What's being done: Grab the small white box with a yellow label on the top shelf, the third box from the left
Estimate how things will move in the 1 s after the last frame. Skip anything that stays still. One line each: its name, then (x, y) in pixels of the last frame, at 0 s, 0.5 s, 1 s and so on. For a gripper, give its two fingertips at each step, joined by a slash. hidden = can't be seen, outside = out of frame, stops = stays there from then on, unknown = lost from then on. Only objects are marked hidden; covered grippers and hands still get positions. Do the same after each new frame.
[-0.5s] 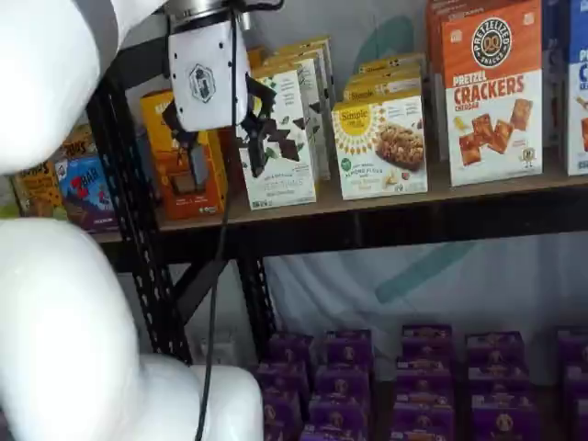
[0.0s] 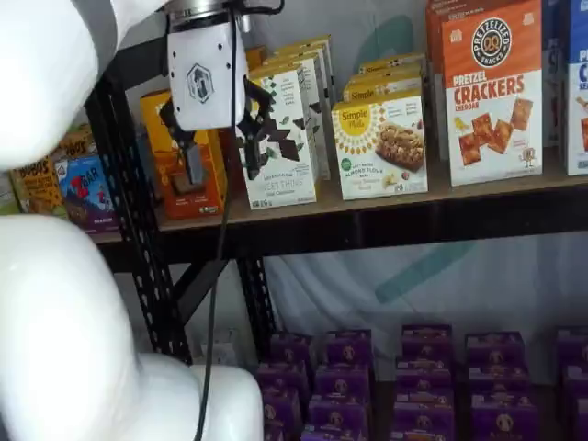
gripper: (199, 178)/(252, 176) (227, 172)/(279, 162) (267, 155)/(317, 143)

